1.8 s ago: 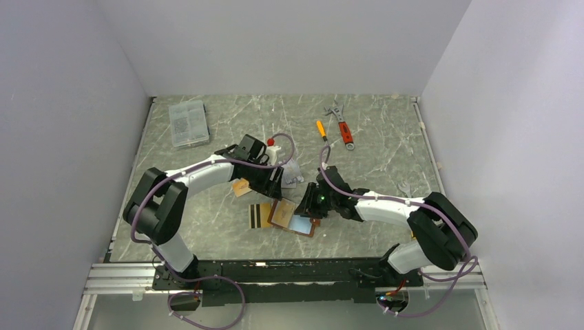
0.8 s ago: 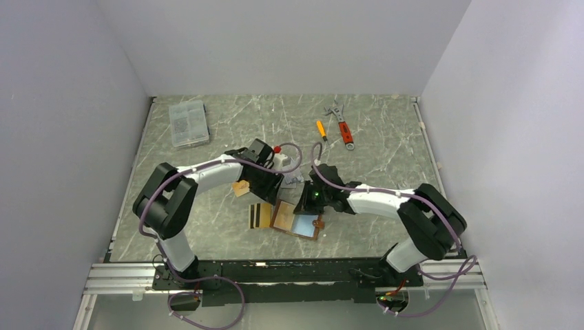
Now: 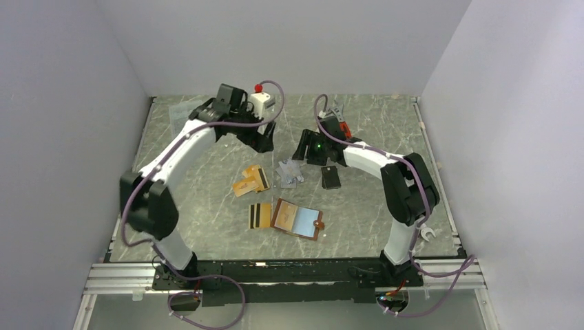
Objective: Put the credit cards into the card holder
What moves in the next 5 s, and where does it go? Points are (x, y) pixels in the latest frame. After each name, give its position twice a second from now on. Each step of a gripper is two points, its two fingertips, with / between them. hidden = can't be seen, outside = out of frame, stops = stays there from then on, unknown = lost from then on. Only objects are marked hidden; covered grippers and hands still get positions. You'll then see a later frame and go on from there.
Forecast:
robot's left gripper: (256, 136)/(273, 149) (261, 155)/(275, 167) (267, 150)/(282, 164) (270, 152)/(284, 167) (273, 151)/(287, 167) (272, 151)/(286, 166) (262, 147)/(278, 158) (274, 168)/(286, 169) (284, 162)/(287, 162) stops
robot's right gripper: (293, 157)/(307, 161) (293, 161)/(306, 165) (292, 161)/(303, 165) (294, 163)/(301, 167) (296, 167)/(300, 169) (302, 170)/(303, 170) (302, 165)/(302, 165) (304, 168)/(304, 168) (299, 165)/(299, 165) (295, 163)/(295, 163) (289, 162)/(290, 162)

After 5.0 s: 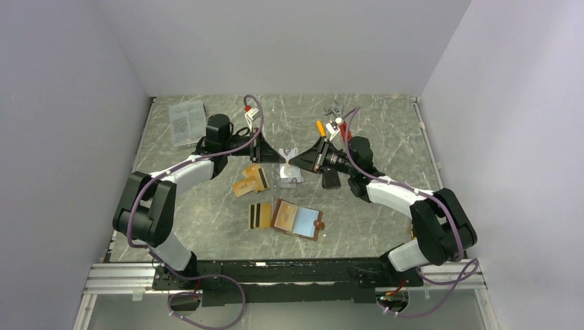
silver credit card: (288, 163) (302, 196) (314, 223) (318, 226) (324, 229) (327, 232) (324, 228) (321, 226) (321, 233) stops
robot's left gripper: (285, 161)/(285, 161) (279, 173)/(287, 173) (276, 206)/(286, 211) (271, 205)/(282, 211) (277, 211)/(283, 215) stops
robot's right gripper: (289, 161)/(289, 162) (301, 176)/(301, 176) (313, 220)/(313, 220) (316, 221)/(317, 221) (324, 222)/(324, 222) (326, 230)/(326, 230) (327, 226)/(327, 226) (323, 223)/(323, 223) (321, 230)/(321, 230) stops

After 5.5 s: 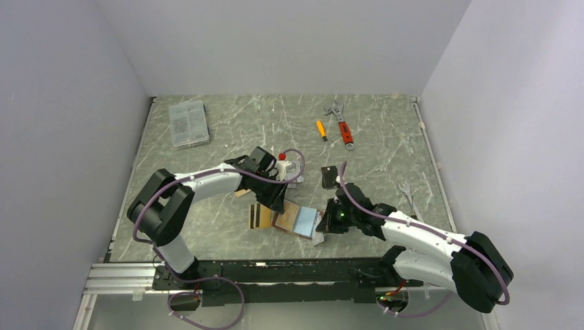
silver credit card: (318, 231) (308, 224) (305, 218) (305, 215) (304, 213) (304, 212) (304, 213) (305, 215) (304, 216) stops
robot's left gripper: (279, 209)/(283, 212) (276, 203)/(285, 208) (276, 205)/(284, 208) (278, 210)/(282, 213) (277, 217)/(279, 218) (279, 220)/(280, 221) stops
robot's right gripper: (317, 229)/(318, 229) (307, 220)/(307, 220) (301, 218)/(301, 218) (307, 212)/(307, 212) (304, 209)/(304, 209) (304, 209)/(304, 209) (305, 211)/(305, 211) (305, 211)/(305, 211) (304, 214)/(304, 214) (300, 214)/(300, 214) (301, 218)/(301, 218)

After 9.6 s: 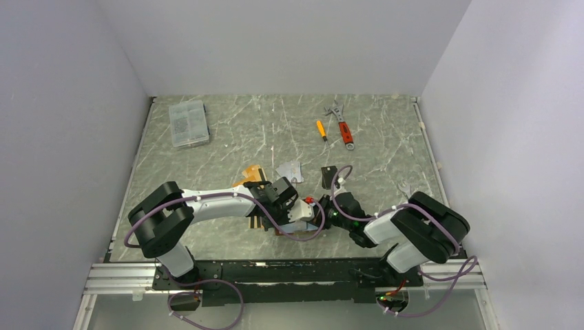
brown card holder with clear sleeves: (299, 218) (299, 219) (301, 218) (304, 217) (306, 218) stops
robot's left gripper: (275, 225)/(275, 225) (275, 226)/(275, 226) (277, 225)/(277, 225) (275, 220)/(275, 221) (272, 207)/(273, 207) (290, 213)/(290, 213) (298, 217)/(298, 217) (299, 217)/(299, 217) (298, 218)/(298, 220) (284, 217)/(285, 220) (281, 220)/(281, 222)
robot's right gripper: (299, 216)/(299, 217) (297, 217)/(297, 217) (292, 213)/(302, 218) (289, 212)/(303, 217) (290, 212)/(306, 216) (296, 214)/(307, 218) (300, 212)/(307, 218) (303, 213)/(312, 221) (313, 216)/(319, 220) (317, 219)/(318, 219) (312, 221)/(312, 221)

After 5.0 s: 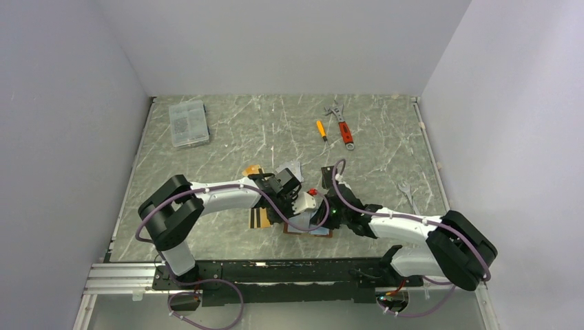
robot's left gripper: (281, 220)/(281, 222) (281, 219)/(282, 222) (281, 219)/(282, 222) (282, 216)/(282, 219) (288, 191)/(289, 193) (288, 179)/(290, 187) (310, 158)/(316, 173) (319, 158)/(325, 173) (319, 164)/(323, 178) (318, 159)/(323, 174) (318, 156)/(323, 170)
robot's right gripper: (311, 221)/(311, 221) (309, 215)/(309, 215) (305, 216)/(306, 216) (306, 212)/(309, 213) (318, 207)/(324, 210) (331, 169)/(344, 177) (337, 170)/(348, 178) (337, 171)/(344, 177) (335, 173)/(341, 179) stops

